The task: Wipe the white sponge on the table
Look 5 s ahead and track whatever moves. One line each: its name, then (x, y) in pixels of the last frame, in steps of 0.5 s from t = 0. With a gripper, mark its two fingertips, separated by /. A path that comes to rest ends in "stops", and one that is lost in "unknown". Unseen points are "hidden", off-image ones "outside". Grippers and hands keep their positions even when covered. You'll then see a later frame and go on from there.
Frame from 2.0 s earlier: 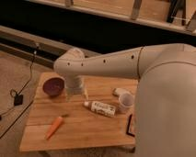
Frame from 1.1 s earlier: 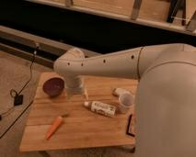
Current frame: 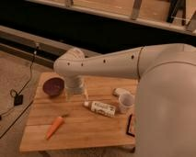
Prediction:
robot's right gripper: (69, 103)/(88, 101) (69, 103)/(88, 101) (77, 100)/(94, 97) (84, 96)/(99, 93) (91, 92)/(106, 89) (99, 92)/(113, 89) (104, 93)/(118, 91) (107, 94)/(121, 92) (108, 94)/(122, 93) (110, 94)/(125, 93) (112, 95)/(123, 94)

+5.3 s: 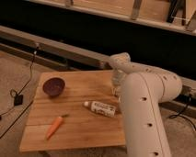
white sponge: (122, 93) (120, 93) (117, 93) (113, 93) (104, 94) (99, 96) (103, 98) hidden hidden (97, 93) (94, 97)
robot's right gripper: (115, 95)/(120, 95) (115, 95)/(116, 95) (112, 94)/(113, 94) (105, 95)/(106, 95) (95, 97)/(96, 96) (92, 99)/(93, 99) (100, 100)/(101, 100) (106, 95)/(107, 95) (100, 90)/(101, 90) (90, 93)/(91, 93) (87, 99)/(88, 98)

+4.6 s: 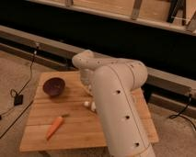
white sponge: (97, 93) (93, 98) (100, 98) hidden hidden hidden hidden (97, 103) hidden hidden hidden
plastic bottle with white label: (102, 109) (102, 109) (102, 109) (102, 109) (102, 109) hidden hidden (103, 113) (104, 113) hidden hidden
robot's right gripper: (88, 94)/(89, 94) (89, 99)/(90, 99) (98, 99)/(99, 98) (103, 92)/(104, 91) (95, 87)/(96, 86) (84, 92)/(85, 91) (81, 102)/(82, 101) (93, 106)/(94, 105) (104, 99)/(105, 99) (103, 92)/(104, 91) (92, 90)/(93, 89)

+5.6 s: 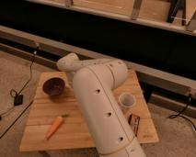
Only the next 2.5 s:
robot's right gripper: (79, 99)/(80, 99) (88, 110)/(89, 109) (103, 102)/(104, 102) (102, 92)/(103, 92) (90, 90)/(91, 90) (82, 97)/(83, 97)

